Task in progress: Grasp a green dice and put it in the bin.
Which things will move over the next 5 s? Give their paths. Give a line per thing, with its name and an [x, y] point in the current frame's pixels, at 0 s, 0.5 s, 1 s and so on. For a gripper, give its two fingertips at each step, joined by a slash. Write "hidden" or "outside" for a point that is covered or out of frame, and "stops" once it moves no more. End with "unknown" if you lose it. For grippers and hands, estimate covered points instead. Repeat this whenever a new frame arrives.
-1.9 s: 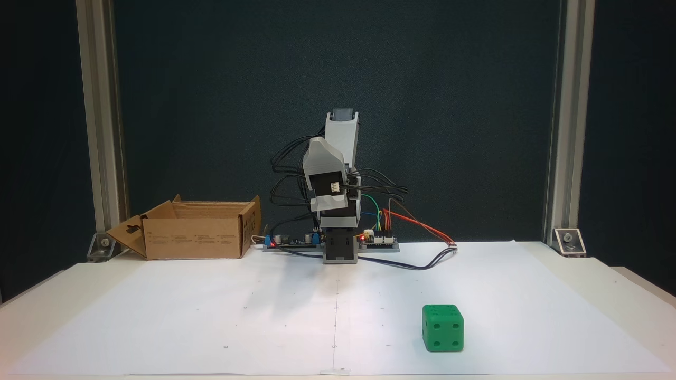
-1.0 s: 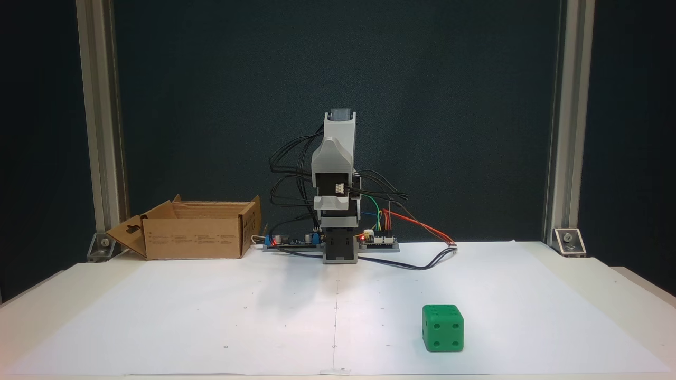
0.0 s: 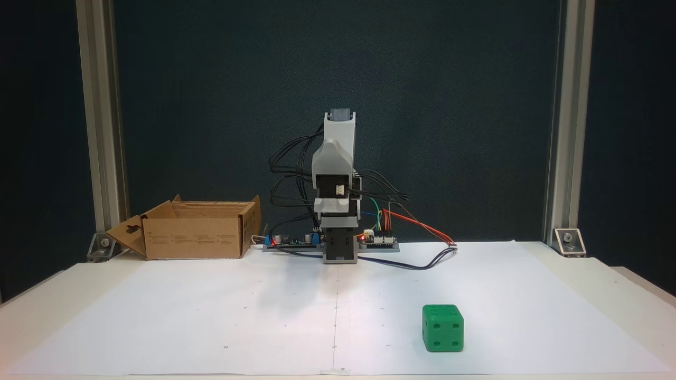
gripper: [337, 114]/[335, 153] [325, 133]/[325, 182] [324, 167]/[327, 205] [369, 167]/[364, 195] [423, 137]/[416, 168] [463, 155]/[458, 184] [491, 193]/[481, 216] [496, 255]/[483, 264] [491, 276]/[480, 283] [494, 286]/[482, 292] [494, 323]/[481, 320]

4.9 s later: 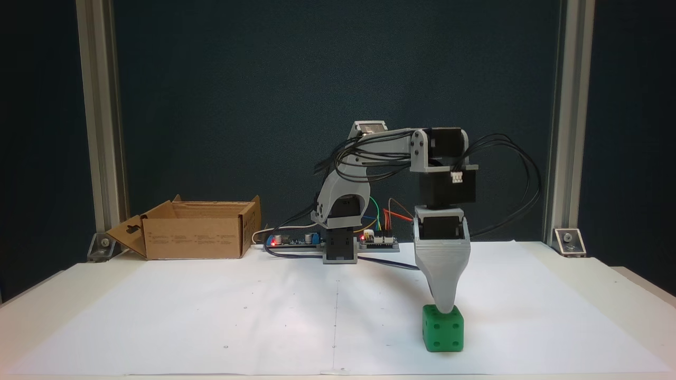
green dice: [443, 328] [443, 328] [443, 328] [442, 328] [442, 327] [434, 289] [416, 193] [298, 180] [203, 169] hidden hidden
gripper: [495, 314]/[482, 314] [492, 355]/[479, 346] [489, 357]/[477, 348] [494, 364]/[484, 357] [488, 366]/[478, 359] [481, 368]/[476, 363] [457, 200]/[456, 213] [259, 174]/[274, 189] [140, 149]/[156, 161] [159, 196]/[173, 203] [149, 202]/[179, 214]

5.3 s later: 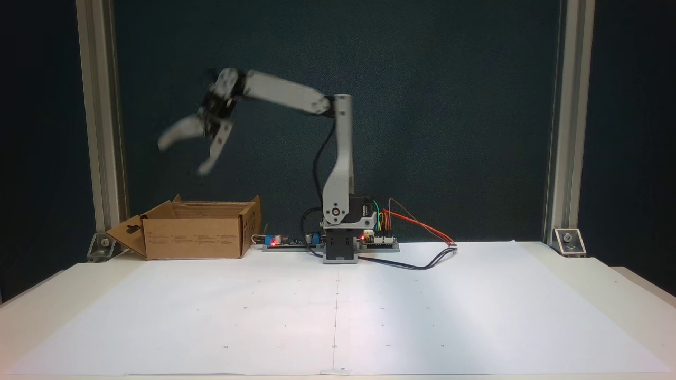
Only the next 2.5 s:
gripper: [142, 126]/[167, 150] [173, 63]/[195, 109] [345, 122]/[346, 170] [343, 174]/[344, 219] [335, 151]/[336, 196] [336, 103]/[336, 137]

